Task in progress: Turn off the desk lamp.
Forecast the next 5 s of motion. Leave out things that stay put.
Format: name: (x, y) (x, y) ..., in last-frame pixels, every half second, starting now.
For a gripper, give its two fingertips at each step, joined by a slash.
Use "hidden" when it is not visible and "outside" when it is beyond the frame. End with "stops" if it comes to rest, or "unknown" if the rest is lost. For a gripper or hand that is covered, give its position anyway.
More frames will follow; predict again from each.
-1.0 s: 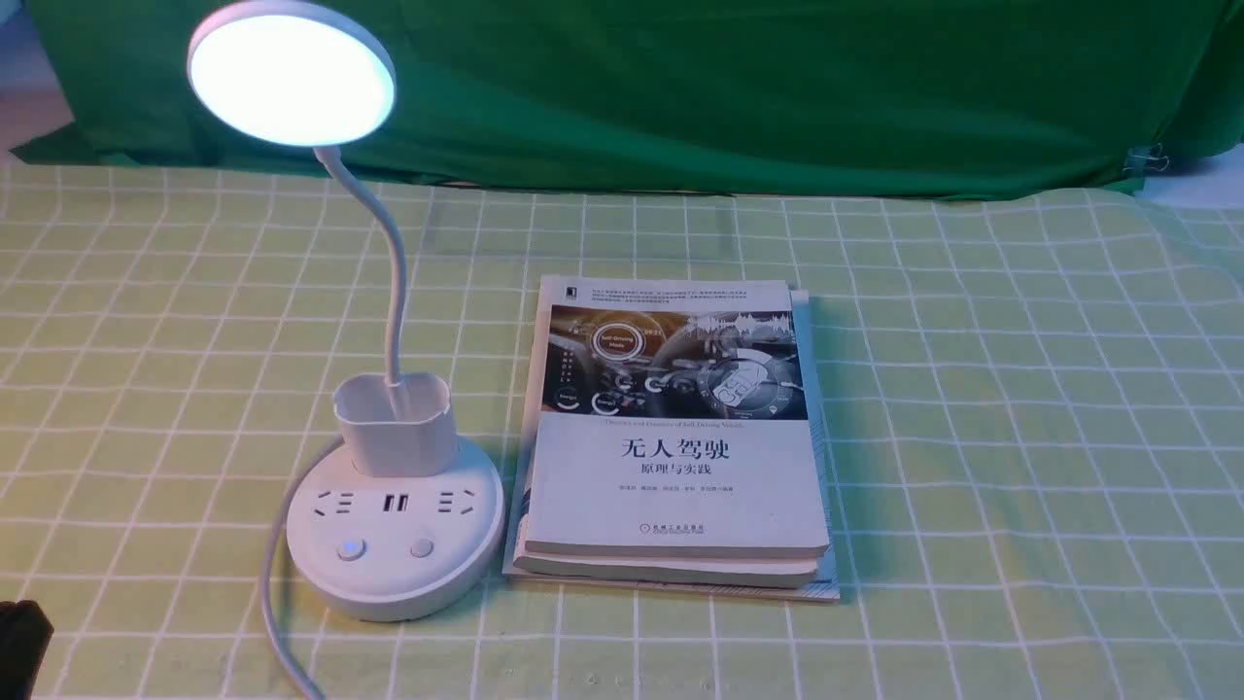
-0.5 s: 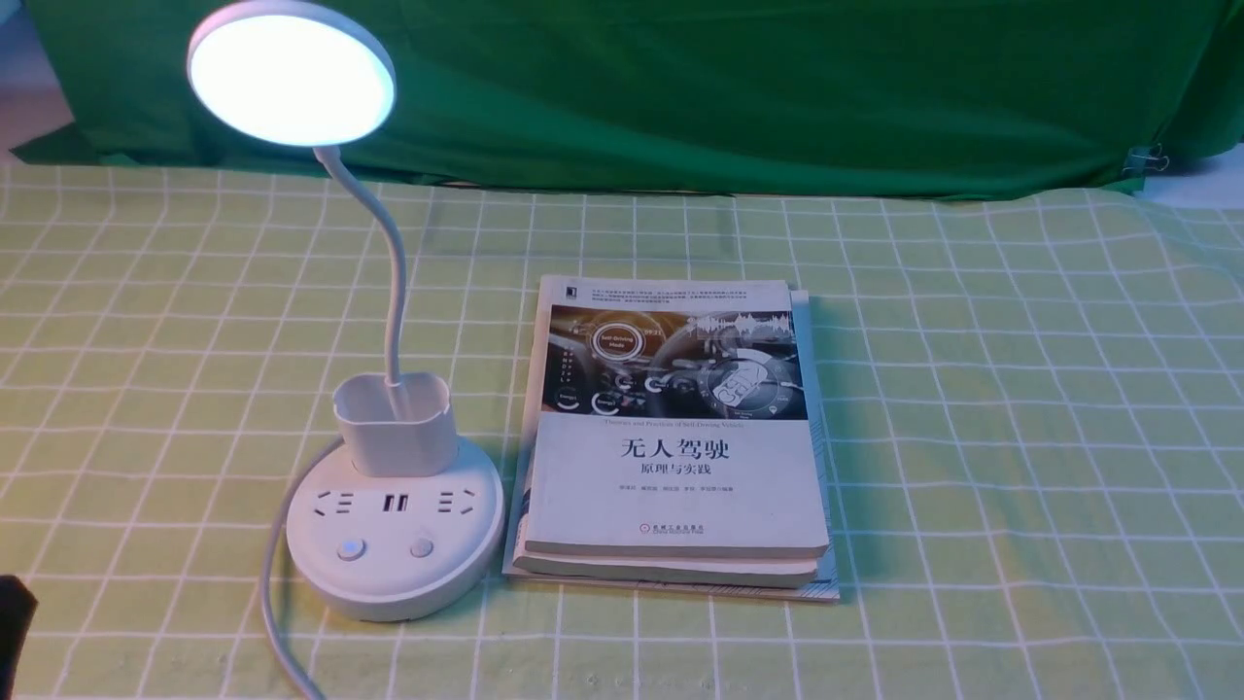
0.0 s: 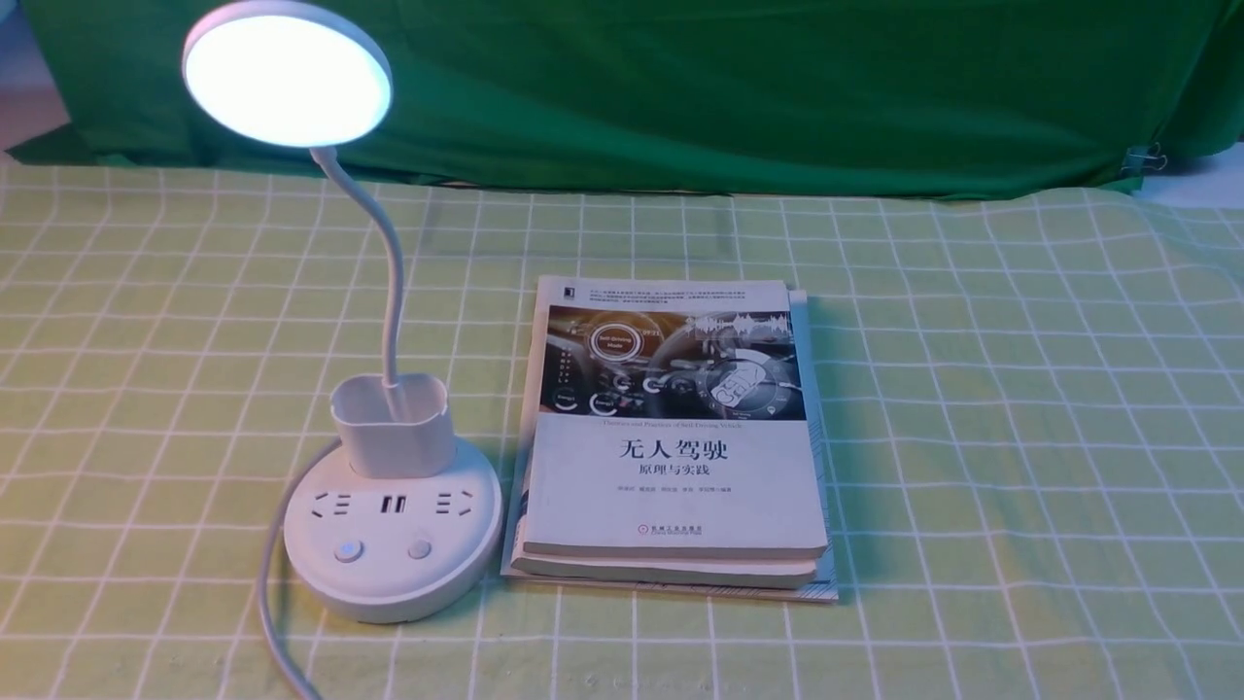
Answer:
black robot gripper: outside (140, 572)/(150, 577) (395, 589)/(408, 593) (432, 527)/(445, 529) (416, 535)/(430, 537) (416, 548)/(430, 550) (407, 542)/(421, 544) (398, 535)/(412, 537) (333, 488)/(342, 500) (235, 481)/(248, 494) (201, 542)/(215, 553)

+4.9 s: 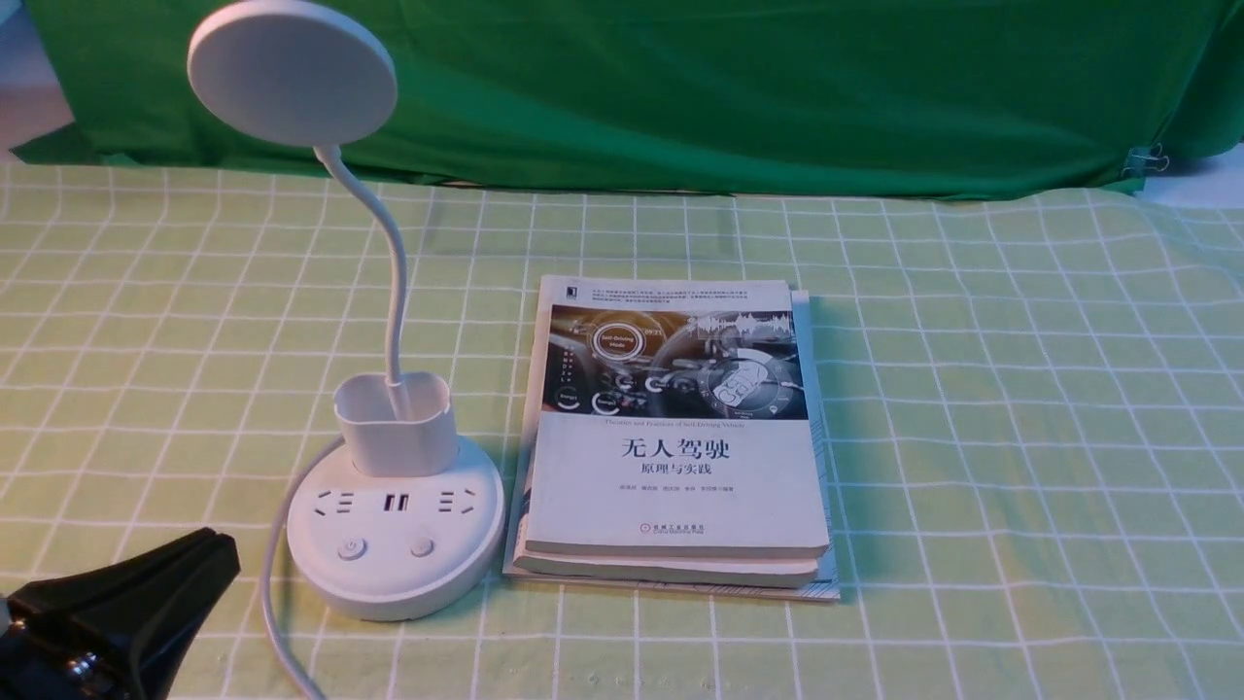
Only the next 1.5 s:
black robot gripper: (222, 535)/(235, 546) (119, 571)/(132, 581) (16, 607)/(29, 616) (16, 607)/(29, 616)

